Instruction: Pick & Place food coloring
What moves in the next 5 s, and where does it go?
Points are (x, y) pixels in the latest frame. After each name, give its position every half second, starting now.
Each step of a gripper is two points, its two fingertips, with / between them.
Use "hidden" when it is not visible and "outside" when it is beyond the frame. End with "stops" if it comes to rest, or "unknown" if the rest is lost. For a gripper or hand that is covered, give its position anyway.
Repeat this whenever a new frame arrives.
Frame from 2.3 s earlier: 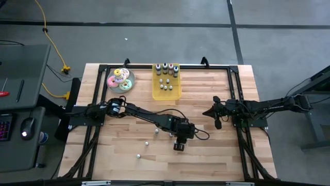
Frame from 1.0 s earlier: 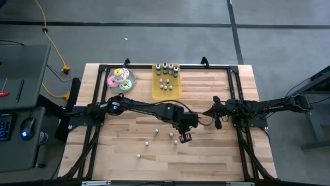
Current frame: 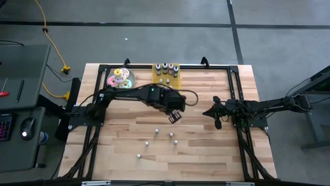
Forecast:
left gripper: (177, 111)/(175, 108) (169, 99)/(168, 96) (165, 93)/(163, 90) (169, 86)/(168, 83) (173, 82)/(171, 80) (174, 81)/(172, 79) (174, 81)/(172, 79) (174, 82)/(172, 80) (175, 83)/(172, 81) (175, 85)/(172, 81) (176, 82)/(172, 78)

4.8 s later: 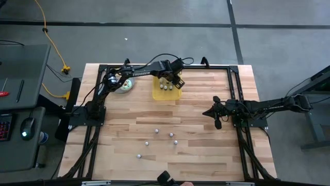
left gripper: (176, 83)/(172, 79) (177, 81)/(172, 76) (175, 84)/(172, 78) (172, 100)/(171, 94) (170, 119)/(170, 112) (167, 137)/(169, 130) (167, 142)/(171, 136) (170, 141)/(175, 135) (172, 143)/(176, 137) stops

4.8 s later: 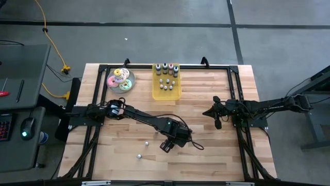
left gripper: (173, 145)/(178, 139) (174, 144)/(177, 140) (174, 144)/(177, 140) (175, 143)/(177, 140) (177, 142)/(178, 139) (177, 135)/(177, 132) (174, 126)/(173, 123) (170, 108)/(169, 105) (169, 92)/(168, 89) (172, 91)/(171, 88) (173, 90)/(172, 86)

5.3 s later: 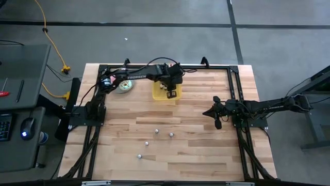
left gripper: (173, 89)/(172, 86) (173, 88)/(173, 85) (174, 88)/(174, 84) (175, 87)/(175, 84) (175, 88)/(175, 85) (177, 90)/(176, 87) (178, 91)/(177, 87) (177, 89)/(176, 83) (176, 86)/(174, 80) (173, 88)/(172, 81) (170, 101)/(170, 94)

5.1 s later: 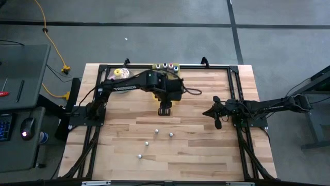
left gripper: (169, 103)/(169, 97) (166, 116)/(166, 109) (147, 121)/(147, 115) (137, 129)/(135, 123) (135, 138)/(132, 132) (139, 151)/(141, 146) (137, 156)/(143, 151) (137, 157)/(143, 153) stops

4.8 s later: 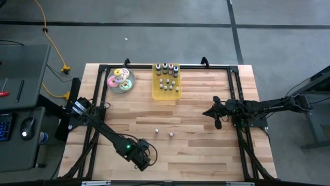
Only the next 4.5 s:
left gripper: (139, 157)/(142, 155) (139, 157)/(142, 155) (141, 158)/(143, 156) (139, 149)/(141, 147) (137, 128)/(138, 125) (136, 111)/(135, 109) (140, 102)/(139, 100) (151, 92)/(150, 89) (157, 90)/(156, 87) (163, 88)/(162, 85)

